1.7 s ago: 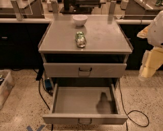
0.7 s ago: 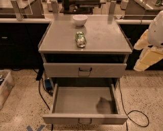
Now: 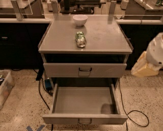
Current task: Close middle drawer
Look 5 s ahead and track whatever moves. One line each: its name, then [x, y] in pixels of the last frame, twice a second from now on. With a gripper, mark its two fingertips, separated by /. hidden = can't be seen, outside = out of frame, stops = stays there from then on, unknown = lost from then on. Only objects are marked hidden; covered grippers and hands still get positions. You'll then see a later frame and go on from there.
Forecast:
robot gripper: [132, 74]/[132, 71] [135, 92]/[134, 89] [135, 101]/[134, 98] [131, 107]/[130, 104] [122, 119]/[121, 116] [119, 122]/[119, 119] [112, 127]/[112, 124] [106, 130]/[105, 129] [103, 130]/[102, 129] [98, 130]/[98, 129] [96, 130]/[96, 129]

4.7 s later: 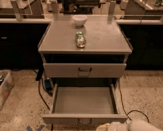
grey drawer with black handle: [85, 102] [85, 102] [85, 102] [85, 102] [85, 102] [85, 102] [85, 99] [85, 99] [85, 98] [85, 95] [85, 95]
robot gripper: [97, 130]/[97, 129] [95, 130]/[95, 129] [93, 130]/[93, 129] [91, 130]/[91, 128] [90, 129]/[90, 127] [91, 125]/[91, 123] [91, 119]/[91, 117] [91, 118]/[91, 116] [91, 118]/[91, 116] [91, 114]/[91, 113] [92, 113]/[92, 111]

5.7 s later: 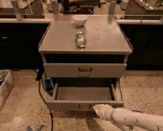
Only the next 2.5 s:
grey drawer with black handle: [85, 92] [85, 92] [85, 89] [85, 86] [84, 84] [84, 82]
robot gripper: [93, 108]/[94, 106] [94, 107]/[94, 106] [95, 104]/[96, 102] [96, 100]/[96, 98] [95, 95]/[96, 93] [95, 92]/[95, 90]

